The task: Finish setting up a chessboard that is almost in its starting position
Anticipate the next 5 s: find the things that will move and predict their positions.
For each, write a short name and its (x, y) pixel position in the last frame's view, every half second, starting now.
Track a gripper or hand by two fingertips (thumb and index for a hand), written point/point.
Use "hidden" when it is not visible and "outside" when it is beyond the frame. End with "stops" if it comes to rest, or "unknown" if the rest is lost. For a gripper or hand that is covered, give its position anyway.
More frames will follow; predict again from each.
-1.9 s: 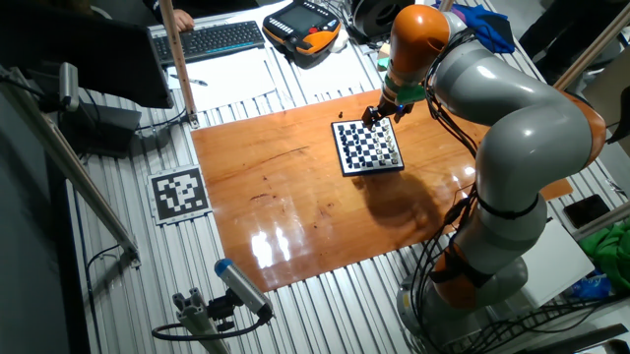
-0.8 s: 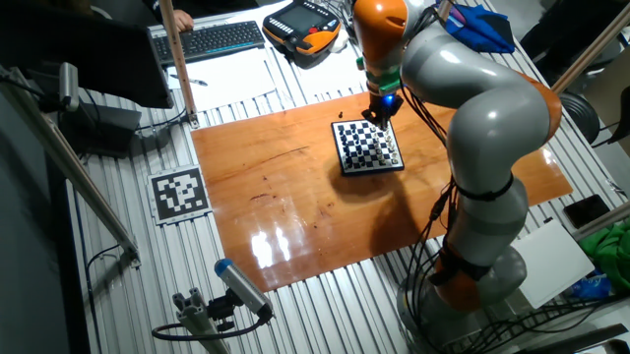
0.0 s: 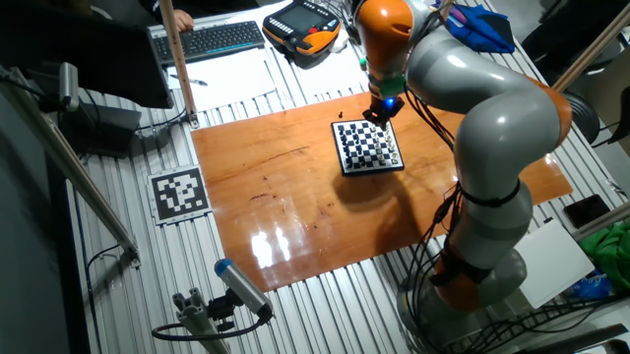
hand (olive sleeve) on the left: outside outside outside outside outside outside outside (546, 1)/(541, 4) (538, 12)/(533, 18) (531, 38)/(526, 45) (528, 44)/(523, 51)
gripper: (382, 126)/(382, 126) (381, 126)/(381, 126) (380, 125)/(380, 125) (370, 114)/(370, 114) (362, 103)/(362, 103) (357, 95)/(357, 95) (357, 95)/(357, 95) (356, 95)/(356, 95) (348, 97)/(354, 95) (343, 100)/(351, 98) (341, 103)/(349, 101)

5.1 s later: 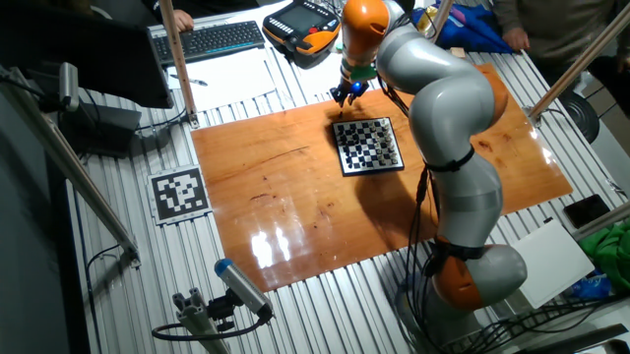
hand (olive sleeve) on the left: (528, 43)/(523, 50) (527, 45)/(522, 52) (523, 57)/(515, 63) (519, 55)/(510, 62) (518, 55)/(508, 63) (517, 54)/(508, 61) (519, 52)/(509, 58) (527, 63)/(517, 72) (516, 95)/(508, 104) stops
hand (olive sleeve) on the right: outside outside outside outside outside (619, 89)/(615, 99) outside (594, 97)/(588, 106) (532, 120)/(527, 127) (524, 121)/(520, 128) (524, 121)/(519, 128)
gripper: (341, 104)/(348, 102) (341, 104)/(348, 103) (340, 104)/(348, 103) (336, 109)/(345, 107) (336, 112)/(344, 110) (336, 113)/(343, 112) (339, 111)/(341, 111) (339, 110)/(341, 109) (339, 112)/(341, 112) (339, 118)/(341, 118) (339, 122)/(341, 121)

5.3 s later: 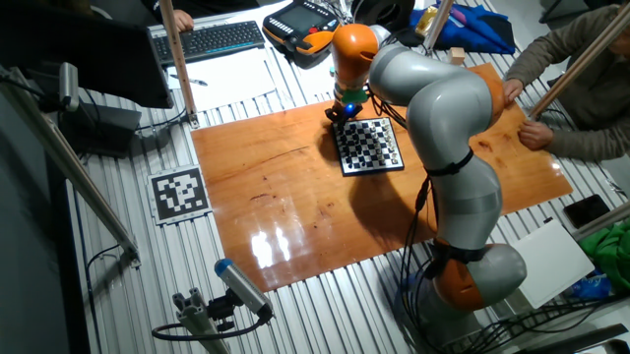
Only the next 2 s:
gripper: (339, 123)/(342, 122) (340, 123)/(342, 123) (337, 123)/(344, 121) (339, 113)/(347, 112) (350, 105)/(351, 105)

